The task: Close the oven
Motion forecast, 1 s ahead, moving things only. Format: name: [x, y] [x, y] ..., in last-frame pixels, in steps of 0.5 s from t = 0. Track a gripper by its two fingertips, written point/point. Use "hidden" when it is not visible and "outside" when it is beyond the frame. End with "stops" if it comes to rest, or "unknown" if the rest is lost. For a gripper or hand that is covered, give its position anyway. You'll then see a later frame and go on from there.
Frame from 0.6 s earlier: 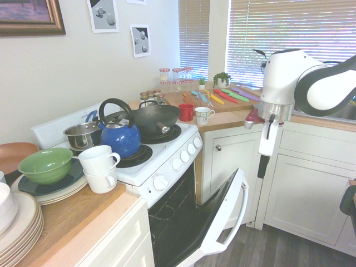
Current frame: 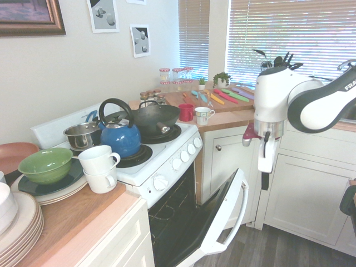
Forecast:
robot gripper: [265, 190]/[266, 183] [261, 231]/[269, 215] [240, 231]/[249, 216]

